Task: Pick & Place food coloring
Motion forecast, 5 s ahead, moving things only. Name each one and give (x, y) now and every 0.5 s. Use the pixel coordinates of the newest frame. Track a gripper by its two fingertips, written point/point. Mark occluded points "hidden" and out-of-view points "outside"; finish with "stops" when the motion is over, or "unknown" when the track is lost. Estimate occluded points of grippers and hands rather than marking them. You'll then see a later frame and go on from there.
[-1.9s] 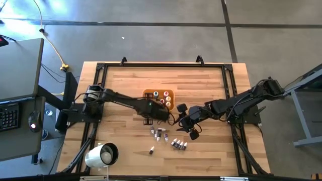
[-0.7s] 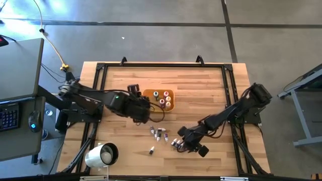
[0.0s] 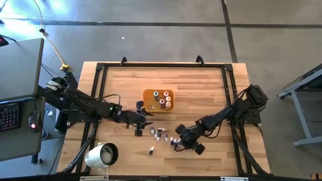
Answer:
maroon food coloring bottle: hidden (181, 140) (181, 139) (181, 136) (180, 135) (179, 136) (178, 135) (167, 121) hidden hidden (158, 104)
robot's left gripper: (154, 116)/(153, 123) (154, 116)/(153, 122) (153, 116)/(153, 123) (153, 116)/(153, 123) (153, 116)/(153, 123) (153, 116)/(153, 123) (153, 116)/(153, 123) (152, 109)/(153, 115) stops
robot's right gripper: (184, 149)/(180, 145) (185, 140)/(182, 136) (184, 139)/(181, 135) (182, 138)/(180, 133) (182, 138)/(181, 133) (181, 139)/(181, 134) (181, 136)/(180, 133) (166, 122)/(166, 120) (157, 106)/(157, 104) (157, 106)/(157, 103) (157, 119)/(156, 114)

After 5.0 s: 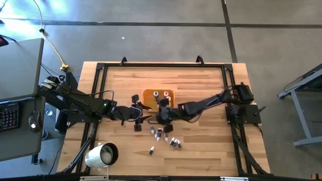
dark food coloring bottle: (179, 143) hidden hidden hidden hidden hidden hidden (154, 106) stops
robot's left gripper: (152, 109)/(152, 116) (152, 113)/(152, 120) (152, 113)/(152, 120) (152, 113)/(152, 120) (152, 113)/(152, 120) (152, 113)/(152, 120) (152, 113)/(152, 120) (152, 113)/(152, 120) (151, 119)/(151, 126) (155, 129)/(152, 134) (154, 127)/(152, 132)
robot's right gripper: (157, 119)/(156, 114) (181, 143)/(178, 139) (182, 147)/(178, 143) (181, 144)/(177, 141) (179, 143)/(177, 141) (157, 114)/(156, 112) (155, 110)/(153, 105) (174, 143)/(169, 140) (174, 144)/(171, 139) (178, 142)/(175, 137) (179, 141)/(176, 137)

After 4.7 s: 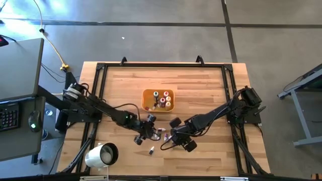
gray-label food coloring bottle: (156, 134) (156, 134) (156, 134) (156, 134) (160, 131) (165, 127) stops
brown food coloring bottle: (162, 130) (162, 130) (162, 130) (162, 130) (164, 128) (167, 127) (169, 127) stops
robot's left gripper: (156, 131)/(153, 136) (153, 125)/(151, 130) (154, 128)/(150, 133) (153, 129)/(150, 133) (155, 130)/(154, 132) (159, 110)/(159, 113) (155, 102)/(155, 107) (155, 104)/(156, 109) (155, 105)/(156, 110) (156, 108)/(157, 113) (140, 85)/(142, 90)
robot's right gripper: (179, 141)/(176, 137) (179, 141)/(176, 137) (179, 141)/(176, 137) (179, 142)/(176, 137) (179, 141)/(176, 137) (179, 141)/(176, 137) (177, 145)/(173, 141) (177, 148)/(173, 145) (177, 147)/(173, 145) (173, 143)/(171, 141) (155, 121)/(154, 119)

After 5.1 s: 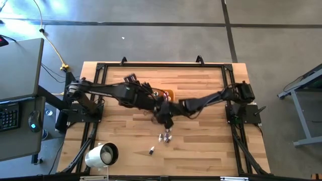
robot's left gripper: (140, 84)/(142, 89) (138, 82)/(141, 87) (136, 91)/(139, 97) (151, 131)/(153, 136) (150, 148)/(152, 152) (150, 147)/(152, 152) (149, 147)/(152, 151) (151, 146)/(151, 148) (147, 125)/(148, 127) (148, 109)/(149, 112) (149, 100)/(150, 102)
robot's right gripper: (153, 115)/(152, 113) (153, 107)/(152, 102) (168, 132)/(165, 127) (172, 142)/(168, 137) (174, 147)/(171, 142) (177, 149)/(174, 144) (178, 148)/(175, 143) (178, 148)/(175, 143) (178, 148)/(175, 143) (187, 142)/(185, 137) (181, 124)/(181, 118)

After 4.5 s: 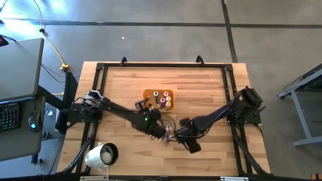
robot's left gripper: (148, 109)/(149, 112) (149, 100)/(150, 102) (149, 101)/(150, 103) (149, 100)/(151, 105) (147, 105)/(150, 111) (135, 115)/(138, 121) (145, 127)/(146, 134) stops
robot's right gripper: (187, 142)/(185, 137) (181, 124)/(181, 118) (187, 119)/(187, 113) (182, 126)/(183, 120) (182, 126)/(183, 120) (177, 129)/(178, 123) (171, 136)/(170, 130) (170, 144)/(168, 139) (170, 142)/(168, 137) (169, 140)/(168, 138) (161, 127)/(160, 125)

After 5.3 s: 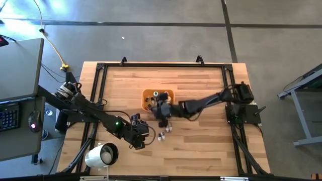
robot's left gripper: (148, 127)/(149, 134) (148, 127)/(149, 134) (148, 127)/(149, 134) (150, 130)/(151, 137) (152, 130)/(152, 137) (157, 133)/(155, 139) (161, 135)/(159, 141) (161, 134)/(159, 140) (160, 135)/(159, 138) (159, 121)/(159, 124) (155, 105)/(155, 108)
robot's right gripper: (152, 110)/(152, 107) (152, 101)/(152, 97) (158, 123)/(157, 119) (173, 127)/(171, 123) (173, 132)/(170, 128) (174, 131)/(171, 127) (191, 125)/(190, 121) (197, 110)/(197, 105) (187, 105)/(189, 100) (187, 107)/(188, 102) (186, 108)/(188, 104)

